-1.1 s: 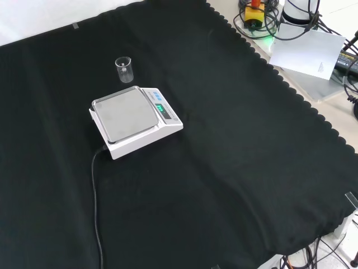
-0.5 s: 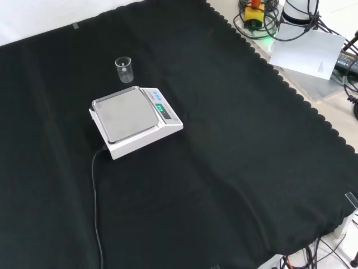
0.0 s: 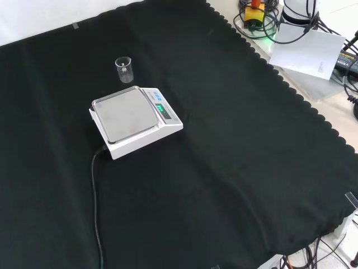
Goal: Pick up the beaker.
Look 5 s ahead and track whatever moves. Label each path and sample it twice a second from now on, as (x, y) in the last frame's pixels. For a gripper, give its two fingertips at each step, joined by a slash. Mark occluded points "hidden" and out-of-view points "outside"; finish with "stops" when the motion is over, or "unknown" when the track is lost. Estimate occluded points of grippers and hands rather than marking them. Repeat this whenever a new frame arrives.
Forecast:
small clear glass beaker: (125, 69) (125, 69) (125, 69) (125, 69) (125, 69) (125, 69) (125, 69) (125, 69) (125, 69) (124, 66) (117, 63)
black and white robot gripper: outside (122, 17)/(167, 25) (113, 18)/(157, 28) (103, 21)/(146, 32) (99, 37)/(142, 45) (97, 59)/(140, 63) (98, 65)/(140, 68) (101, 75)/(137, 76) (107, 73)/(135, 71) (110, 69)/(129, 64) (101, 67)/(123, 61)

